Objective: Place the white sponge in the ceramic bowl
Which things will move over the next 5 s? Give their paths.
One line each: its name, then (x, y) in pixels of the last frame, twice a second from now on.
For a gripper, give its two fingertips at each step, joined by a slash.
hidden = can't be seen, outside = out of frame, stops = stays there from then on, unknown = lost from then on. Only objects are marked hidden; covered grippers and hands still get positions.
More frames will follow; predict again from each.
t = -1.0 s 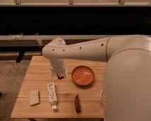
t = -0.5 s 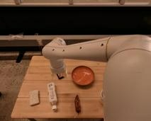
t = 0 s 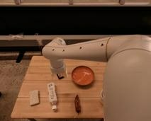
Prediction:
robot's right gripper: (53, 80)/(68, 78) (53, 80)/(68, 78) (53, 80)/(68, 78) (53, 80)/(68, 78) (39, 86)/(54, 81) (24, 94)/(39, 87) (26, 95)/(39, 88) (27, 98)/(41, 91) (27, 101)/(40, 93) (27, 102)/(39, 96) (32, 100)/(34, 98)

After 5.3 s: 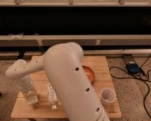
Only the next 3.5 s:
white sponge: (32, 97) (41, 84) (50, 71) (64, 61) (73, 61) (75, 64) (79, 69) (83, 74)
robot's right gripper: (32, 98)/(33, 97) (36, 87)/(37, 87) (49, 71)/(50, 71) (63, 61)/(64, 61) (70, 63)/(74, 62) (69, 65)/(80, 63) (70, 65)/(84, 62) (71, 66)/(85, 63)

